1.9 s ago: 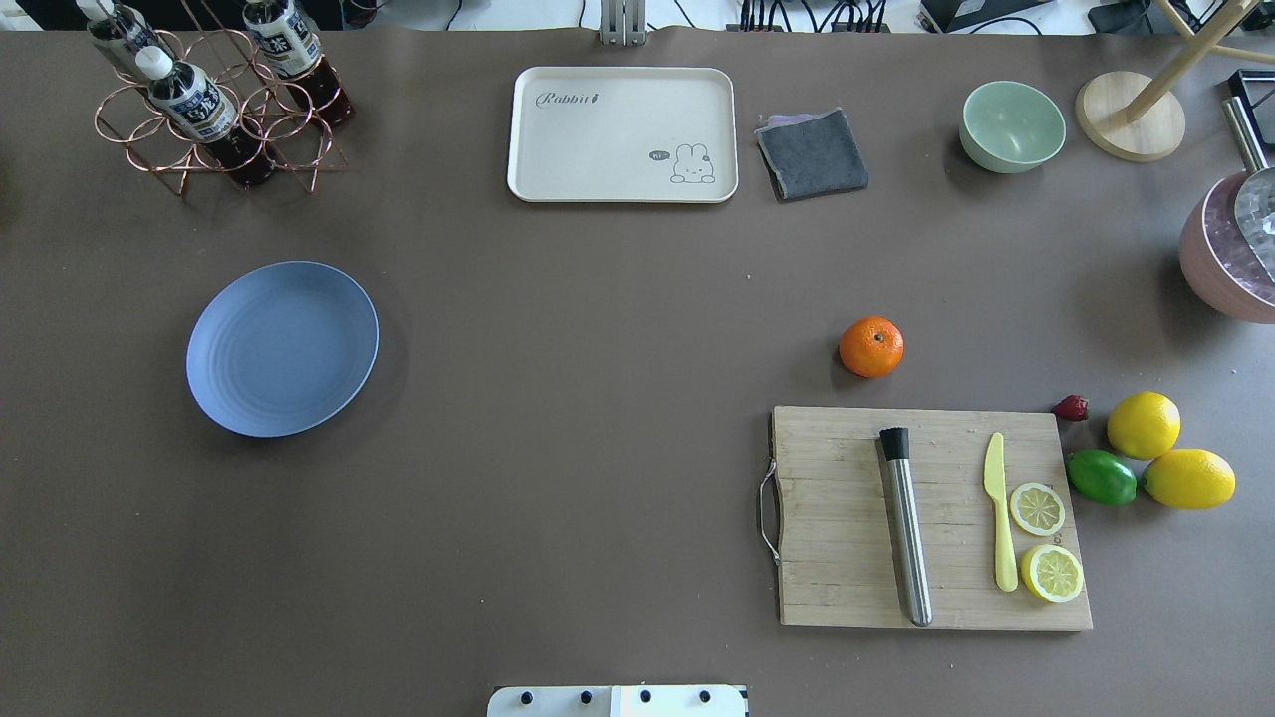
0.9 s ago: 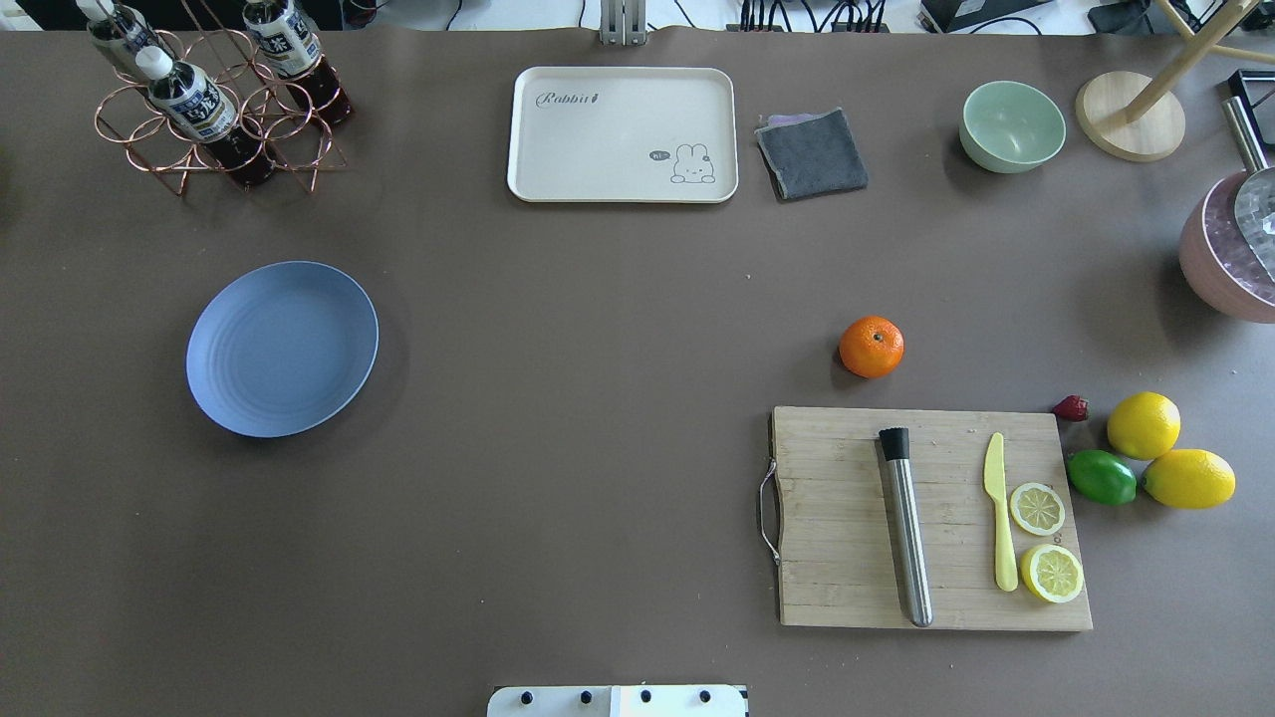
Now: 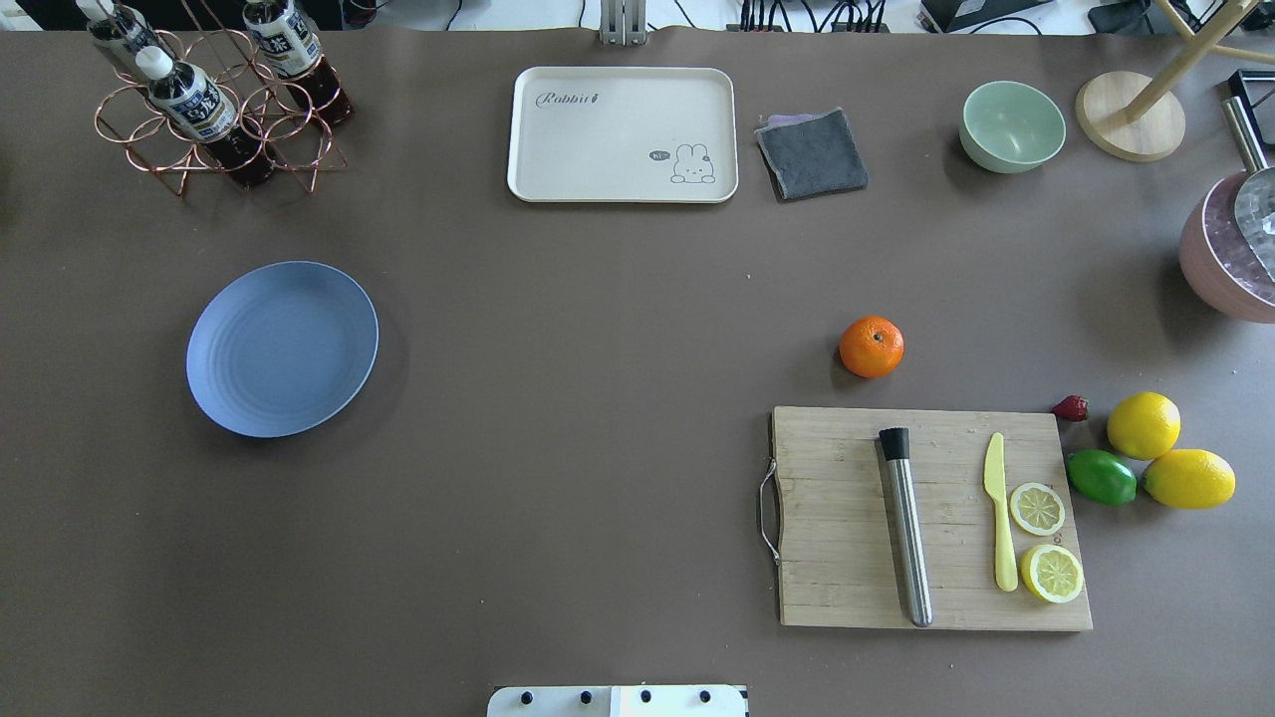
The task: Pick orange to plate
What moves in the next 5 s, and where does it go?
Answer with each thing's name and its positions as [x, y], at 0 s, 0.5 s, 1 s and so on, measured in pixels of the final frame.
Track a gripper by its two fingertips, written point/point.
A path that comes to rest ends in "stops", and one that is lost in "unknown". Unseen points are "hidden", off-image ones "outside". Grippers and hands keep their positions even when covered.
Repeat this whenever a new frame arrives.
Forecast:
blue plate: [283, 349] [283, 349] [283, 349] [283, 349] [283, 349] [283, 349] [286, 349] [318, 351] [464, 283] [581, 322] [631, 341]
robot's left gripper: outside outside outside/[49, 302] [122, 351]/[173, 358] [155, 359]/[203, 364] [179, 359]/[214, 363] [198, 356]/[221, 358] [229, 342]/[231, 342] [382, 296]/[385, 295] [531, 340]/[534, 340] [524, 342]/[540, 339]
robot's right gripper: outside outside [1250, 238]/outside [1221, 242]/outside [1217, 246]/outside [1215, 248]/outside [1214, 249]/outside [1213, 249]/outside [1213, 248]/outside [1212, 248]/outside [1197, 246]/[1273, 233]

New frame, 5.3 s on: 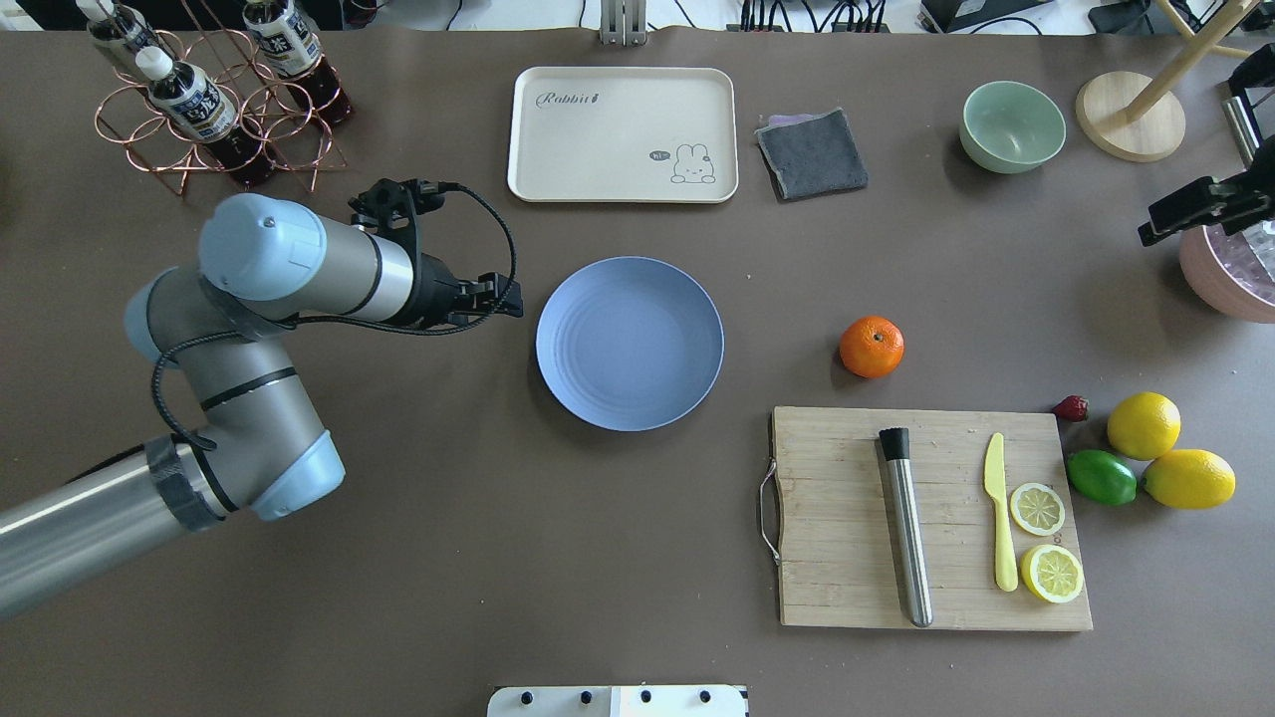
orange: [871, 347] [871, 347] [871, 347] [871, 347] [866, 347] [851, 347] [769, 305] [667, 298] [635, 335] stops
robot's left gripper: [458, 314]/[504, 306] [193, 253]/[252, 252] outside outside outside outside outside outside stops
robot's right gripper: [1139, 235]/[1216, 224] [925, 249]/[1003, 248] [855, 296]/[930, 294] [844, 328]/[917, 324] [839, 342]/[907, 337] [820, 352]/[878, 352] [732, 306]/[793, 312] [634, 295]/[693, 310] [610, 330]/[667, 344] [606, 342]/[662, 355] [606, 340]/[663, 352]

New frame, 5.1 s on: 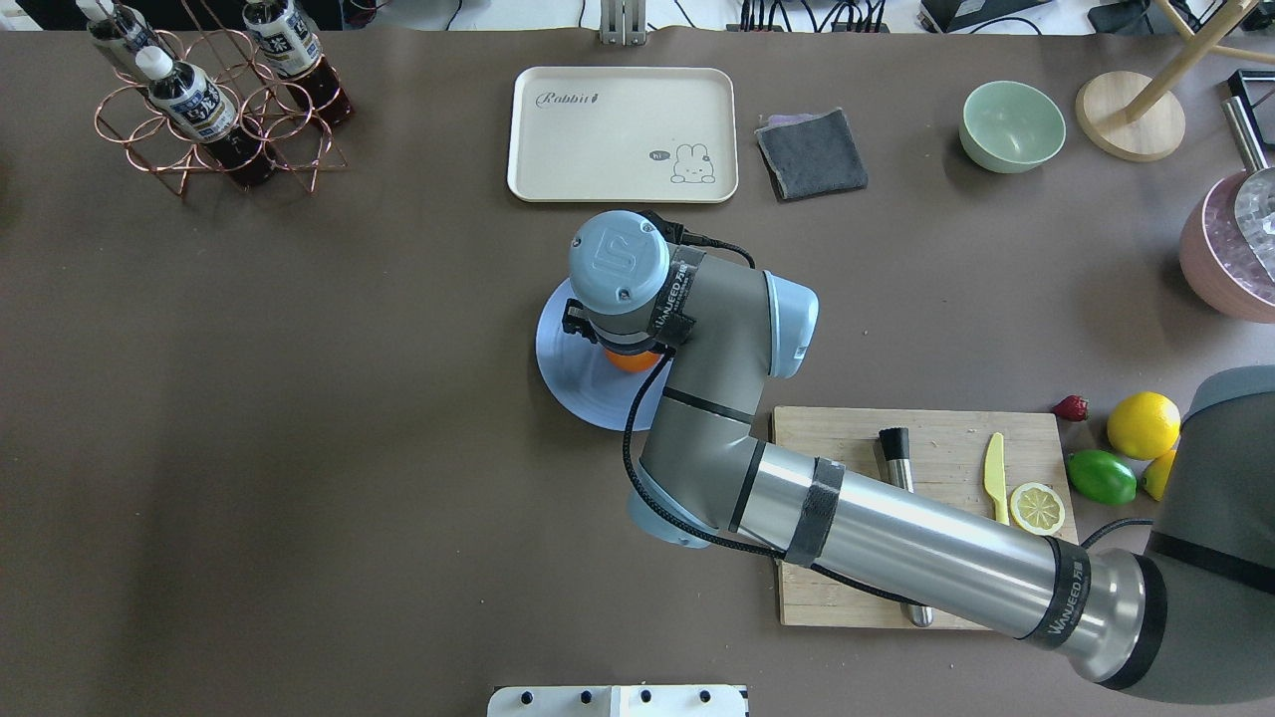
robot's right gripper: [602, 335]/[664, 349] [620, 273]/[694, 290] [886, 189]/[970, 190] [1191, 188]/outside outside outside outside outside stops

